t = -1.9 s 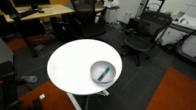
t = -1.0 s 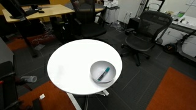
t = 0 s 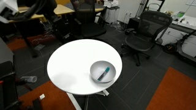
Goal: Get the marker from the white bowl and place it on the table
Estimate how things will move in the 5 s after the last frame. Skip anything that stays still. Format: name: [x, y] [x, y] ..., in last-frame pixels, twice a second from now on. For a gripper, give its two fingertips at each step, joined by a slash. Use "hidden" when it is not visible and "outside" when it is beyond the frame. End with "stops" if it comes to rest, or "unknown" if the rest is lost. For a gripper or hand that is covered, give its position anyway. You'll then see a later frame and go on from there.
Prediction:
gripper: [69, 40]/[60, 32] [84, 48]/[72, 41] [94, 58]/[80, 51] [95, 58]/[82, 52] [97, 60]/[84, 54] [102, 63]/[89, 57] [103, 65]/[90, 61] [106, 70]/[94, 65] [109, 71]/[97, 66] [109, 72]/[97, 68] [109, 73]/[97, 69]

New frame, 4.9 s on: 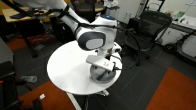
marker with teal cap: [104, 74] [104, 74] [103, 74] [104, 74] [108, 71] [105, 59] [96, 49] [85, 45] [77, 51] [73, 59] [72, 66]
gripper: [109, 73]/[97, 69] [108, 75]/[97, 71] [105, 75]/[100, 73] [106, 75]/[104, 74] [111, 71]/[108, 70] [109, 62]/[106, 61] [100, 49]/[97, 48] [87, 46]/[85, 45] [78, 53]/[76, 52] [75, 60]/[73, 59] [74, 67]/[73, 66]

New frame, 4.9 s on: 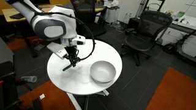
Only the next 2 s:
marker with teal cap: [72, 65] [73, 68] [75, 71] [76, 73] [77, 74]
gripper: [74, 66]/[73, 65] [77, 69]/[74, 67] [82, 67]/[75, 61] [83, 62]/[73, 56] [78, 57]/[67, 51]

